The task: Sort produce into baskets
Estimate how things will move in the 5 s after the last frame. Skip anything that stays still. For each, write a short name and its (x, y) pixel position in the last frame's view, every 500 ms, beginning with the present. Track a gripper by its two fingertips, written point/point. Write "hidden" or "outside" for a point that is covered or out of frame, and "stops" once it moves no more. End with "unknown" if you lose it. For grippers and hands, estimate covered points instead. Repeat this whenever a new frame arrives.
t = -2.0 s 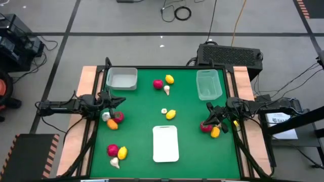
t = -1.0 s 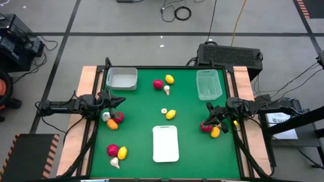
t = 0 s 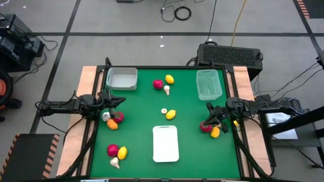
robot's left gripper: (126, 99)/(126, 99) (126, 99)/(126, 99) (126, 99)/(126, 99) (126, 98)/(126, 98) (125, 96)/(125, 96) (118, 90)/(118, 91) (124, 89)/(124, 98) (124, 103)/(125, 112) (118, 108)/(120, 117) (117, 111)/(119, 119) (118, 111)/(119, 120)
robot's right gripper: (203, 125)/(203, 125) (201, 119)/(201, 119) (200, 106)/(200, 106) (195, 103)/(195, 103) (180, 106)/(180, 106) (170, 115)/(170, 115) stops

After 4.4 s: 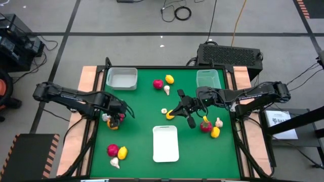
red pomegranate: (119, 117) (119, 117) hidden hidden hidden hidden (110, 91) (115, 91) stops
robot's left gripper: (118, 111)/(120, 119) (118, 112)/(119, 120) (119, 112)/(121, 120) (119, 112)/(121, 120) (122, 108)/(124, 115) (124, 90)/(127, 96) (106, 89)/(113, 92) (107, 94)/(113, 98) (107, 92)/(113, 96) (107, 90)/(115, 95) (109, 94)/(120, 98)

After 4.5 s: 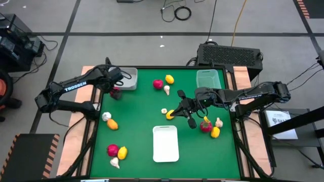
red pomegranate: (115, 92) (115, 93) (116, 93) (116, 93) (117, 92) (119, 87) (119, 83) (120, 80) (124, 81) (124, 79) (123, 82)
robot's left gripper: (107, 90)/(115, 95) (109, 94)/(120, 98) (111, 92)/(121, 95) (111, 93)/(122, 96) (113, 95)/(121, 97) (117, 85)/(126, 86) (115, 78)/(124, 81) (114, 79)/(124, 82) (120, 76)/(130, 80) (139, 70)/(148, 75) (154, 79)/(161, 86)
robot's right gripper: (170, 115)/(170, 115) (170, 115)/(170, 115) (170, 115)/(170, 115) (170, 115)/(170, 115) (170, 115)/(170, 115) (170, 115)/(170, 115) (170, 114)/(170, 114) (170, 114)/(170, 114) (170, 114)/(170, 114) (171, 114)/(171, 114) (177, 113)/(177, 113)

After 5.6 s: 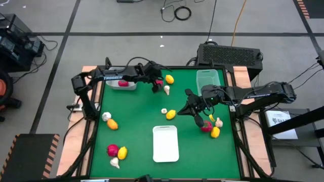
red pomegranate: (158, 84) (158, 84) (159, 85) (159, 84) (144, 79) (128, 73) (120, 72) (119, 72) (121, 71) (124, 70) (126, 70)
robot's left gripper: (157, 74)/(162, 85) (157, 75)/(161, 85) (157, 81)/(161, 91) (158, 80)/(161, 88) (146, 76)/(152, 82) (123, 69)/(131, 73) (115, 72)/(123, 75) (113, 70)/(122, 73) (114, 70)/(124, 74) (120, 69)/(129, 72) (122, 70)/(131, 73)

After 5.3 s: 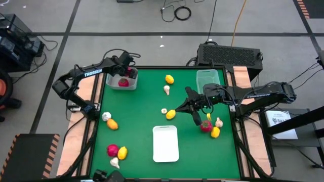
robot's left gripper: (123, 71)/(132, 74) (121, 72)/(132, 74) (120, 73)/(130, 77) (118, 91)/(127, 97) (129, 105)/(136, 114) (113, 131)/(118, 143) (113, 145)/(110, 159) (116, 145)/(111, 159) (115, 144)/(110, 158) (116, 142)/(110, 155) (118, 141)/(112, 154)
robot's right gripper: (175, 111)/(175, 111) (175, 111)/(175, 111) (175, 111)/(175, 111) (176, 113)/(176, 113) (178, 123)/(178, 123) (178, 135)/(178, 135) (175, 137)/(175, 137) (176, 140)/(176, 140) stops

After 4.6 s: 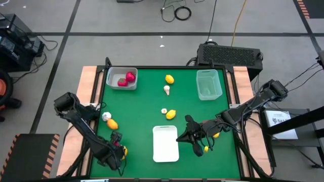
red pomegranate: (114, 148) (114, 147) hidden hidden (115, 71) (116, 72) (116, 72) (116, 74) (115, 77) stops
robot's left gripper: (117, 142)/(110, 155) (118, 141)/(112, 154) (114, 140)/(110, 150) (117, 109)/(119, 119) (112, 72)/(120, 77) (112, 72)/(120, 74) (112, 69)/(121, 72) (111, 67)/(122, 70) (116, 68)/(127, 73) (147, 78)/(155, 86) (171, 95)/(176, 107)
robot's right gripper: (176, 141)/(176, 141) (176, 140)/(176, 140) (176, 139)/(176, 139) (173, 133)/(173, 133) (170, 126)/(170, 126) (172, 131)/(172, 131) (177, 131)/(177, 131) (185, 117)/(185, 117) (184, 114)/(184, 114) (188, 126)/(188, 126) (202, 133)/(202, 133)

